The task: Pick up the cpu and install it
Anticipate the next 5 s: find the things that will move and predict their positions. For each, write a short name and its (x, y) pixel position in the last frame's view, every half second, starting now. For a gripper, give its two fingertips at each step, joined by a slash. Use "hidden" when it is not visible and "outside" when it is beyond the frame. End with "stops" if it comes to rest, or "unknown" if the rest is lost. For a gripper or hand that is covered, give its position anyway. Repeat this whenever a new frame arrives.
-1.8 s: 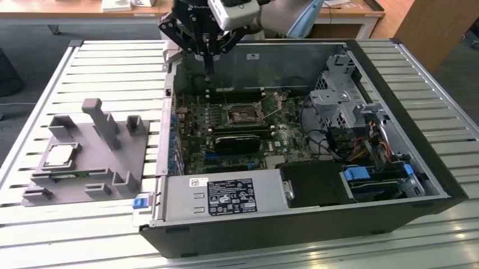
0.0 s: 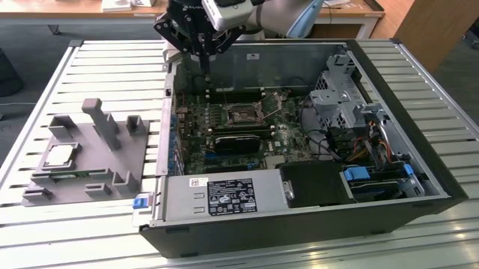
gripper: (207, 79)/(206, 79) (204, 79)/(204, 79) (200, 80)/(200, 80) (195, 80)/(195, 80) (191, 80)/(191, 80) (187, 81)/(187, 81) (183, 81)/(183, 81) (180, 81)/(180, 81) (177, 81)/(176, 82) (173, 82)/(173, 82) (170, 82)/(170, 82)

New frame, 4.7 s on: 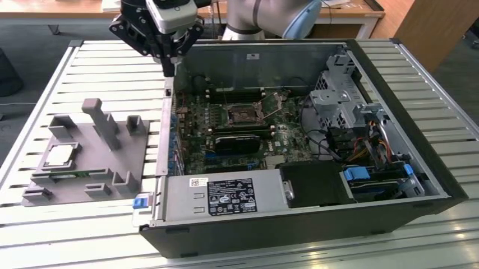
gripper: (172, 82)/(172, 82) (169, 82)/(169, 82) (165, 82)/(165, 82) (162, 83)/(162, 83) (159, 83)/(158, 83) (155, 83)/(155, 83) (152, 83)/(151, 83) (148, 84)/(148, 84) (145, 84)/(145, 84) (142, 84)/(142, 84) (139, 85)/(139, 85)

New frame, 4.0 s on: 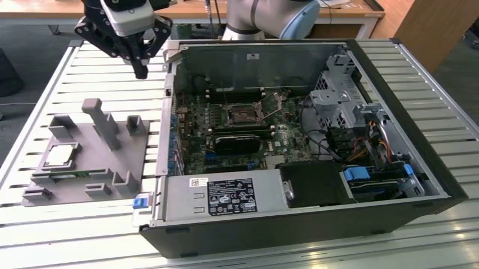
gripper: (145, 84)/(145, 84) (142, 84)/(142, 84) (139, 85)/(139, 85) (136, 85)/(136, 85) (133, 85)/(133, 85) (130, 86)/(130, 86) (127, 86)/(127, 86) (124, 86)/(124, 86) (121, 87)/(121, 87) (118, 87)/(117, 87) (114, 87)/(114, 87)

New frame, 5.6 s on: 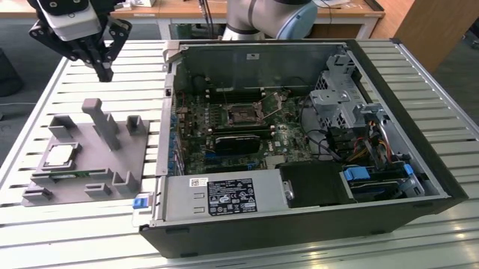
gripper: (110, 88)/(110, 88) (107, 88)/(106, 88) (103, 88)/(102, 88) (99, 89)/(98, 89) (95, 89)/(94, 89) (90, 89)/(89, 89) (83, 90)/(82, 90) (74, 91)/(73, 91) (64, 92)/(63, 92) (50, 93)/(49, 93) (35, 94)/(34, 94)

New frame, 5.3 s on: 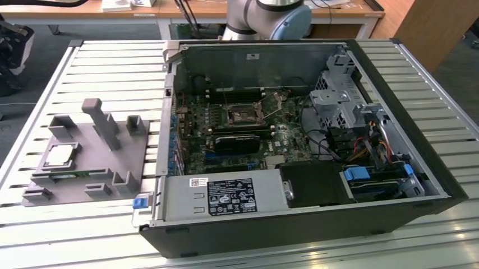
gripper: (26, 95)/(26, 95) (18, 95)/(18, 95) (10, 96)/(10, 96) (8, 97)/(8, 97) (9, 98)/(9, 98) (11, 100)/(10, 100) (13, 103)/(13, 103) (15, 105)/(14, 105) (17, 107)/(16, 107) (19, 108)/(18, 108) (20, 111)/(20, 111)

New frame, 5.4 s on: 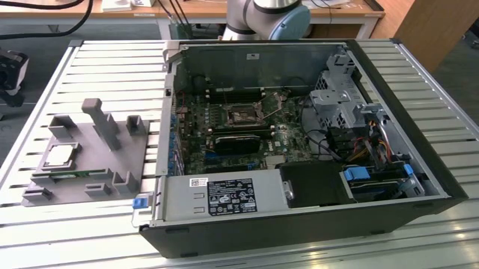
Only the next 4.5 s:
gripper: (22, 112)/(22, 112) (24, 114)/(24, 114) (28, 117)/(24, 117) (36, 120)/(21, 121) (43, 122)/(18, 123) (45, 124)/(20, 125) (47, 126)/(22, 127) (49, 128)/(24, 129) (50, 130)/(25, 131) (52, 132)/(27, 132)

